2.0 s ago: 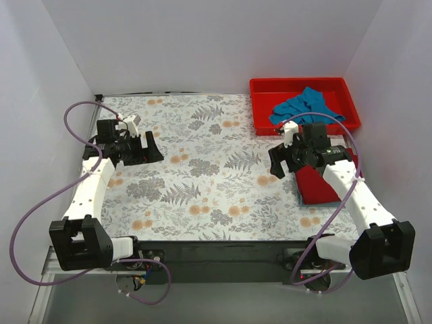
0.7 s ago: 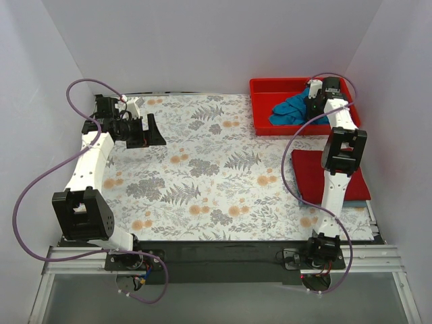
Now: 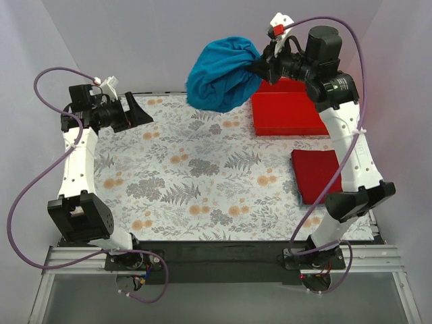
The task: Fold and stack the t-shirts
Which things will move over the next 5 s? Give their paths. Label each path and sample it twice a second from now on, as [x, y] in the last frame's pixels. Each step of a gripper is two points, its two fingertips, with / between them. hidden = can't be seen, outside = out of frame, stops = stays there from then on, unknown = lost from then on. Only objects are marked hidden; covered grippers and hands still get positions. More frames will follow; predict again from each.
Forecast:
teal t-shirt: [223, 74] [215, 123] [206, 172] [205, 180] [204, 180] [200, 180] [197, 176] [197, 182] stops
robot's left gripper: [138, 125]/[153, 119] [140, 149]/[156, 153] [174, 195]/[179, 210] [194, 204]/[193, 219] [188, 211]/[188, 213] [184, 178]/[185, 179] [151, 165]/[152, 166] [124, 163]/[125, 163] [123, 153]/[125, 153] [126, 151]/[127, 152] [126, 143]/[132, 144]
robot's right gripper: [249, 65]/[249, 64] [255, 168]/[269, 158] [246, 198]/[255, 189] [243, 202]/[251, 195] [243, 199]/[247, 194] [228, 214]/[229, 210] [226, 206]/[226, 206] [266, 191]/[266, 191] [268, 184]/[269, 181] [268, 190]/[273, 181] [272, 187]/[272, 187]

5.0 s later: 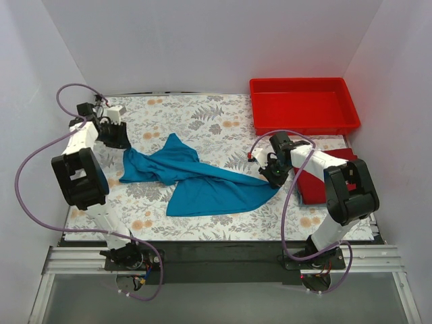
robot's left gripper: [126, 146]/[131, 147] [165, 168]/[166, 179] [168, 175]/[165, 186] [169, 177]/[167, 185] [169, 180]/[167, 185] [172, 180]/[170, 187] [171, 184]/[170, 186] [171, 183]/[170, 184] [172, 186]/[171, 187] [162, 193]/[158, 209] [166, 199]/[161, 209]

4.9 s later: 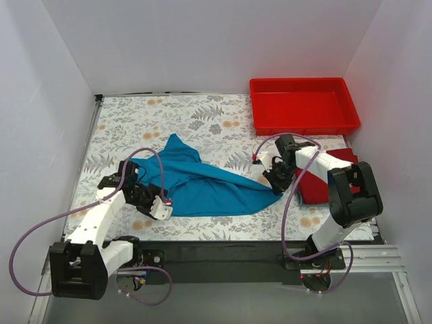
teal t-shirt: [197, 182] [198, 183] [199, 182] [194, 138] [170, 117] [163, 123] [172, 146] [188, 172] [188, 173] [189, 181] [190, 184]
robot's left gripper: [164, 195]/[160, 208] [169, 204]/[166, 210] [165, 188]/[165, 190] [98, 96]/[100, 97] [52, 78]/[55, 78] outside [82, 92]/[83, 93] [127, 108]/[128, 109] [124, 110]/[125, 110] [126, 137]/[127, 137] [137, 172]/[138, 173]
robot's right gripper: [275, 193]/[275, 193] [276, 196]/[276, 196] [277, 190]/[277, 190] [278, 99]/[278, 99] [285, 78]/[285, 78] [325, 34]/[325, 34] [255, 90]/[255, 90] [244, 111]/[244, 111] [248, 109]/[248, 109] [250, 122]/[250, 122] [253, 124]/[253, 124]

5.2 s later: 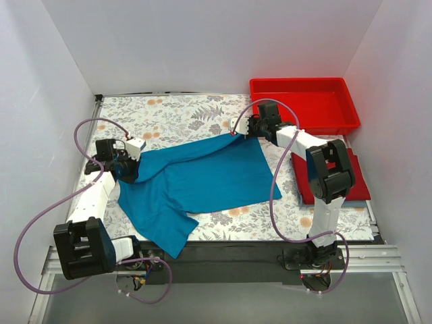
robot's left gripper: [136, 175]/[139, 176] [113, 154]/[122, 153] [117, 161]/[126, 158] [122, 160]/[123, 159] [121, 164]/[122, 164] [122, 173]/[127, 171] [136, 176]/[145, 179] [140, 189]/[145, 192] stops
robot's right gripper: [253, 126]/[253, 126] [258, 132]/[258, 132] [259, 134]/[259, 134] stops

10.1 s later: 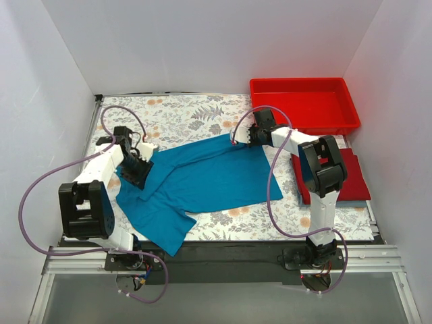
teal t-shirt: [189, 184] [189, 184] [184, 178] [177, 166] stops
robot's left gripper: [137, 185]/[143, 189] [129, 174]/[137, 175] [127, 164]/[133, 165] [126, 139]/[133, 139] [155, 140]/[159, 146] [161, 141]/[163, 149] [165, 141]/[166, 147] [166, 143]/[166, 145] [164, 143]/[165, 148] stops
robot's right gripper: [260, 139]/[260, 134] [258, 137]/[257, 130] [251, 141]/[251, 136] [245, 139]/[245, 135] [250, 142]/[251, 137] [252, 147]/[253, 142] [253, 144]/[253, 144] stops

